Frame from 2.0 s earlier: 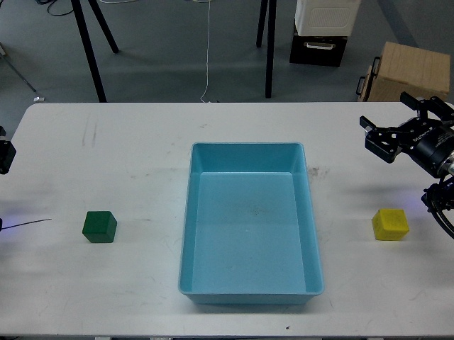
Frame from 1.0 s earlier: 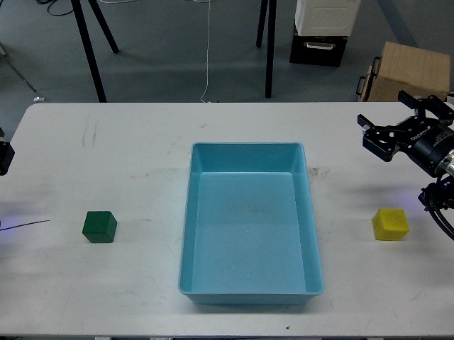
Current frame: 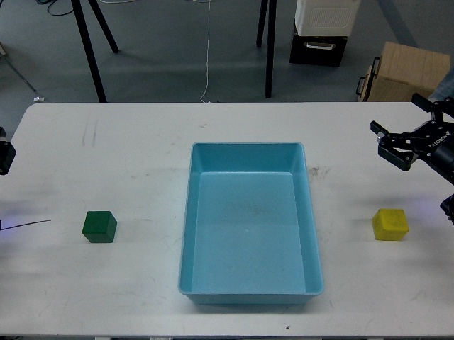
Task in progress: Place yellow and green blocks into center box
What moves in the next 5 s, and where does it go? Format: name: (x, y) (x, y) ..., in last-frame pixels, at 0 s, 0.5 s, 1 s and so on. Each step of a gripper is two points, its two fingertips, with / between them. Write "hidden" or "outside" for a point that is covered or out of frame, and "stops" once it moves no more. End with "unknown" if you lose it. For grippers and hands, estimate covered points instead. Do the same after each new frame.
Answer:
right gripper: (373, 125)/(414, 97) outside outside outside outside (425, 129)/(436, 129) (380, 171)/(387, 168) (373, 188)/(379, 185) (368, 199)/(375, 196) (376, 199)/(384, 196) (383, 203)/(390, 199)

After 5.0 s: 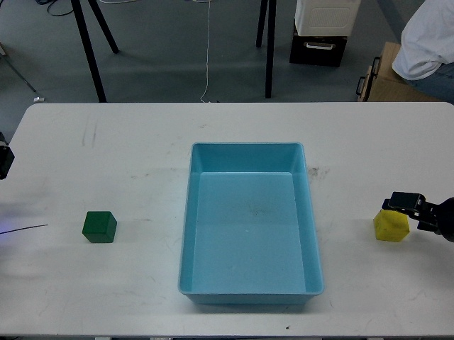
yellow block: (392, 225) (392, 225) (392, 225) (391, 223) (373, 216) (328, 205) (283, 194) (261, 195) (241, 203) (233, 206) (233, 206)
light blue plastic box: (250, 224) (250, 224) (250, 224) (250, 224) (250, 224) (250, 224) (250, 224) (253, 224) (261, 224) stops
left gripper: (1, 135)/(0, 121) (1, 135)/(0, 121) (1, 135)/(0, 121) (1, 135)/(0, 122) (1, 138)/(0, 124) (0, 141)/(0, 128) stops
right gripper: (383, 205)/(390, 200) (377, 211)/(384, 207) (372, 217)/(377, 213) (369, 220)/(375, 215) (354, 216)/(357, 211) (311, 206)/(310, 201) (268, 195)/(264, 191) (256, 188)/(254, 184) (259, 173)/(264, 167) (304, 102)/(314, 95) (392, 119)/(411, 70)

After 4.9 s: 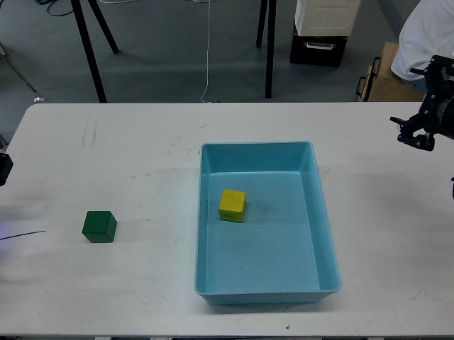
left gripper: (0, 142)/(0, 128) (0, 142)/(0, 128) (0, 142)/(0, 129) (0, 144)/(0, 130) (0, 145)/(0, 131) (0, 145)/(0, 132) outside outside outside (34, 147)/(51, 134) (61, 197)/(71, 193)
right gripper: (392, 119)/(411, 70) outside outside outside (399, 160)/(443, 142) (397, 159)/(441, 141) stops

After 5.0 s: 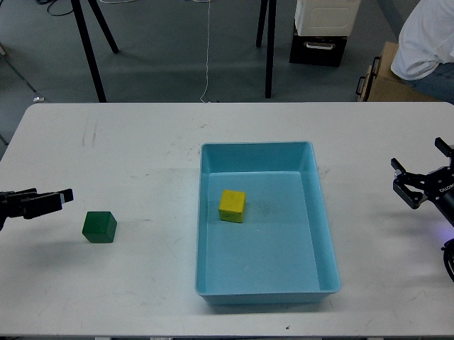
left gripper: (62, 199)/(72, 195) (56, 210)/(67, 207) (68, 218)/(78, 216) (86, 221)/(94, 221) (94, 222)/(103, 221) (95, 225)/(105, 225) (100, 227)/(109, 227) (101, 226)/(110, 226) (99, 217)/(110, 217) (110, 220)/(120, 221) (112, 222)/(123, 224)

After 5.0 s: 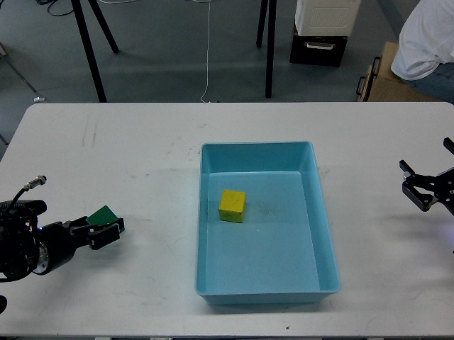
green block: (105, 225) (105, 225) (102, 227) (98, 222) (93, 216) (89, 193) (151, 195) (193, 199) (252, 203) (269, 207) (275, 217)
left gripper: (112, 222)/(123, 225) (109, 219)/(121, 217) (108, 227)/(122, 224) (104, 222)/(118, 219) (100, 216)/(114, 214) (96, 194)/(112, 192) (155, 193)/(168, 201) (196, 193)/(210, 205) (254, 199)/(271, 209) (272, 204)/(289, 212) (273, 198)/(290, 201)
right gripper: (402, 163)/(446, 140) (402, 163)/(447, 140) (403, 162)/(448, 140) (402, 163)/(447, 141) (402, 164)/(446, 141) (402, 165)/(445, 142) (399, 165)/(443, 142) (387, 166)/(429, 140) (385, 166)/(427, 140) (385, 164)/(428, 137) (386, 162)/(428, 135)

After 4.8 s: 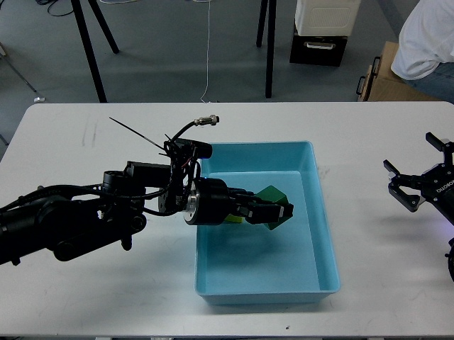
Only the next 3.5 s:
green block: (271, 208) (282, 233) (287, 247) stops
left gripper: (275, 205)/(292, 210) (270, 187)/(287, 186) (215, 133)/(223, 111) (120, 89)/(100, 51) (62, 120)/(18, 97) (67, 137)/(19, 125) (75, 128)/(28, 117) (77, 121)/(29, 110)
right gripper: (386, 162)/(428, 135) (385, 161)/(428, 134) (388, 156)/(432, 129) (389, 133)/(433, 114) (374, 117)/(416, 111) (363, 123)/(403, 119) (367, 123)/(409, 117) (378, 129)/(421, 120)

